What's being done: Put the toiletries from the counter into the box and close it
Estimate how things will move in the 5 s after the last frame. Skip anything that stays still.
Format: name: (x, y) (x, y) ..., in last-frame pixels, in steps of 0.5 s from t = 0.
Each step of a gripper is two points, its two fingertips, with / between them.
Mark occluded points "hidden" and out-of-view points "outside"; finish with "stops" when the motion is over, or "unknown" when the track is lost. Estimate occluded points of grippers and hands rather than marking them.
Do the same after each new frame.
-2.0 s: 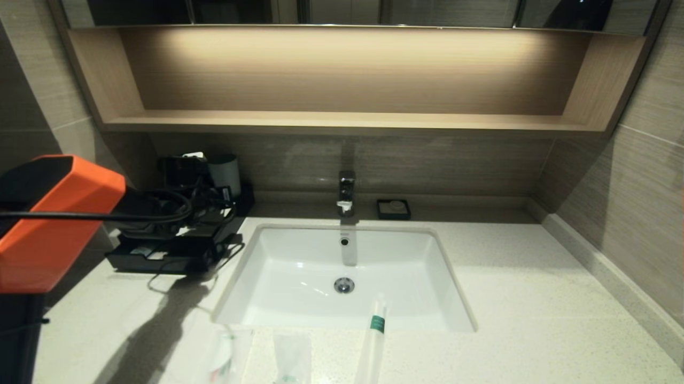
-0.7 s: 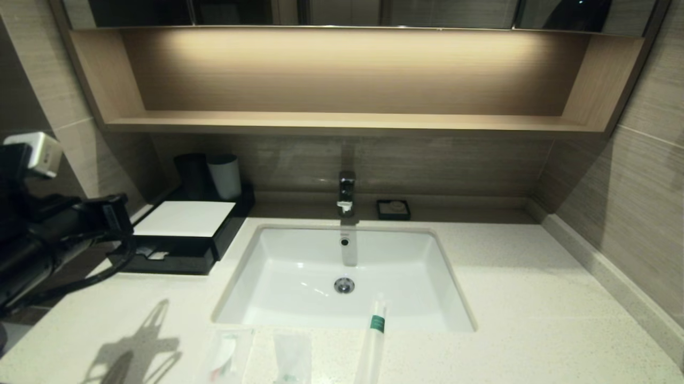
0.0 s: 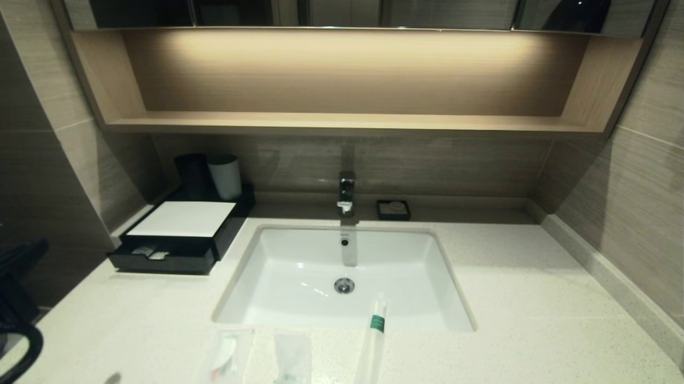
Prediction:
robot's left gripper: (45, 243)/(47, 243) (2, 295)/(5, 295) outside outside outside outside outside outside outside outside outside

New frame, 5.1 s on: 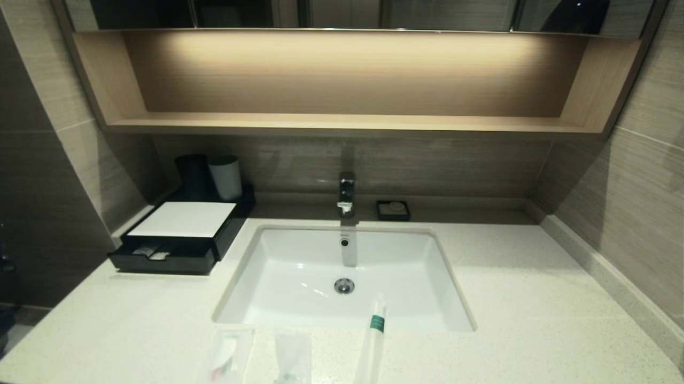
robot's left gripper: (8, 318)/(10, 317) (68, 291)/(70, 291) (93, 270)/(95, 270) (115, 253)/(117, 253) (130, 249)/(132, 248) (138, 248)/(140, 248) (148, 249)/(150, 249) (152, 251)/(153, 251) (154, 251)/(156, 251) (158, 251)/(160, 251) (161, 252)/(162, 252)

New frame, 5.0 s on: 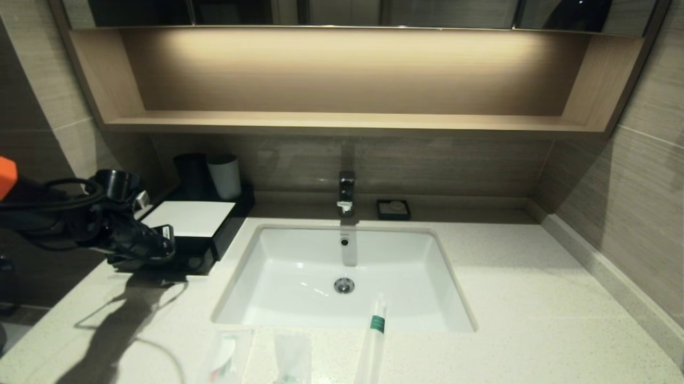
black box drawer: (168, 249) (168, 249) (168, 249) (167, 249) (167, 250) (167, 251) (165, 253) (161, 257) (156, 262) (151, 267) (149, 271)
robot's left gripper: (161, 252)/(162, 252) (162, 252)/(164, 251) (163, 252)/(164, 252) (164, 257)/(165, 257) (162, 259)/(164, 258) (159, 261)/(160, 260) (155, 265)/(157, 265) (148, 271)/(149, 270) (142, 278)/(143, 278) (136, 285)/(138, 285) (133, 290)/(134, 290)

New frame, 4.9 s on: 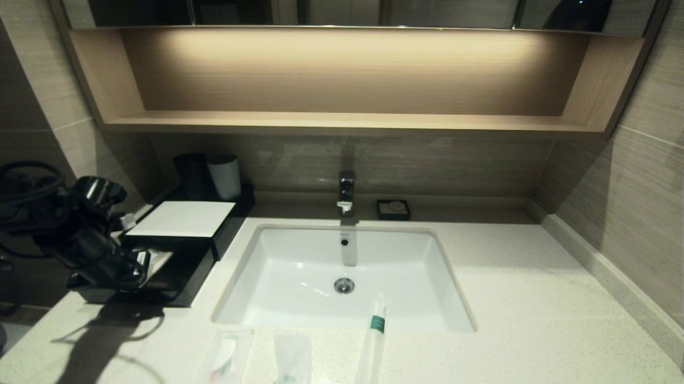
robot's left gripper: (133, 290)/(135, 290) (131, 281)/(132, 280) (123, 250)/(124, 250) (141, 237)/(142, 237) (149, 271)/(151, 271) (182, 286)/(184, 286) (217, 288)/(219, 288) (251, 298)/(253, 298) (297, 308)/(298, 308) (326, 315)/(327, 316) (331, 342)/(332, 342)

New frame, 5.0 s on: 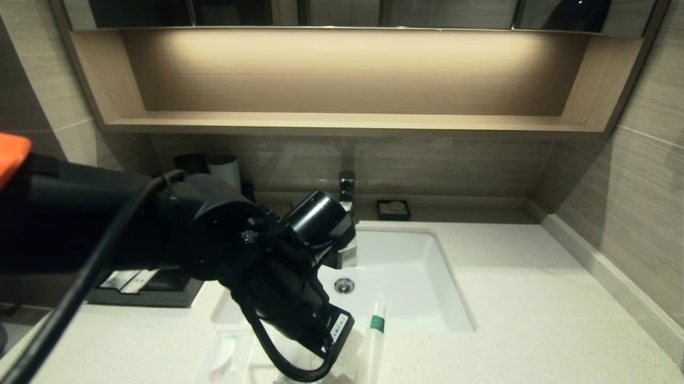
robot's left gripper: (331, 342)/(332, 342) (337, 353)/(339, 354) (345, 350)/(346, 351) (355, 349)/(356, 350) (356, 345)/(367, 354) (348, 343)/(382, 375) (345, 342)/outside (343, 340)/outside stops

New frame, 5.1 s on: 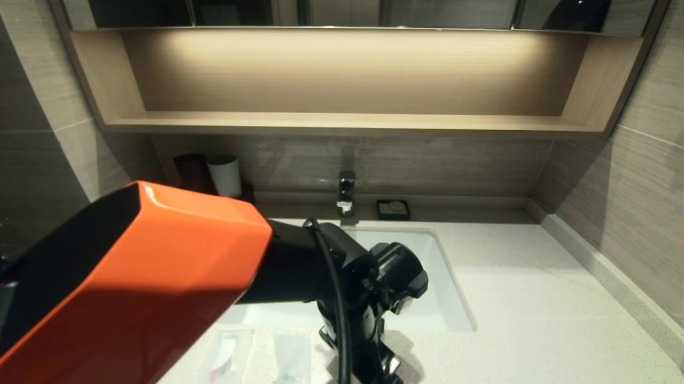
long toiletry packet with green band: hidden hidden hidden (378, 351) (365, 322) (306, 270) (229, 256) (166, 264) (99, 271) (65, 287) (65, 293)
robot's left gripper: (342, 344)/outside (342, 344)/outside (351, 356)/(371, 378) (362, 364)/(363, 365) (362, 338)/(363, 339) (300, 275)/(301, 276) (214, 268)/(215, 268) (159, 275)/(161, 275) (89, 284)/(90, 284) (42, 305)/(44, 305) (51, 309)/(53, 309)

